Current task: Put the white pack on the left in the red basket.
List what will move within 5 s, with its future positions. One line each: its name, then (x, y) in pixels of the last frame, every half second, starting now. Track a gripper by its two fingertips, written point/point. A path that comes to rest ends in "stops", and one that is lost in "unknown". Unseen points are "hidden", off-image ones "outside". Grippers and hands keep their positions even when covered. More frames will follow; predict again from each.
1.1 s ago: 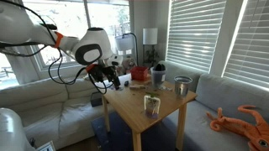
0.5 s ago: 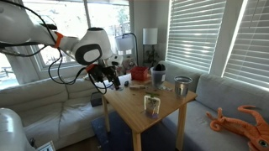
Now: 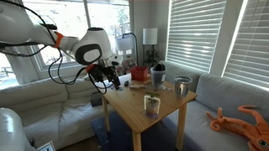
gripper: (118, 89)/(111, 82) (118, 88)/(111, 82) (120, 61)/(111, 58) (121, 61)/(112, 58) (123, 61)/(113, 58) (122, 63)/(112, 61) (119, 64)/(108, 63) (120, 65)/(110, 66) (121, 68)/(111, 69) (117, 69)/(113, 70) (115, 69)/(113, 69)

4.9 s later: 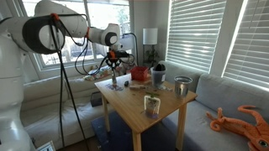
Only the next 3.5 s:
white food pouch: (114, 77) (118, 70) (119, 68) (122, 65) (126, 62) (130, 60) (132, 65) (134, 69)
gripper: (115, 70)/(113, 70) (119, 59)/(117, 59) (119, 60)/(117, 61) (122, 59)/(119, 59) (129, 52)/(127, 52) (131, 51)/(128, 52) (137, 57)/(135, 57) (136, 62)/(134, 61)

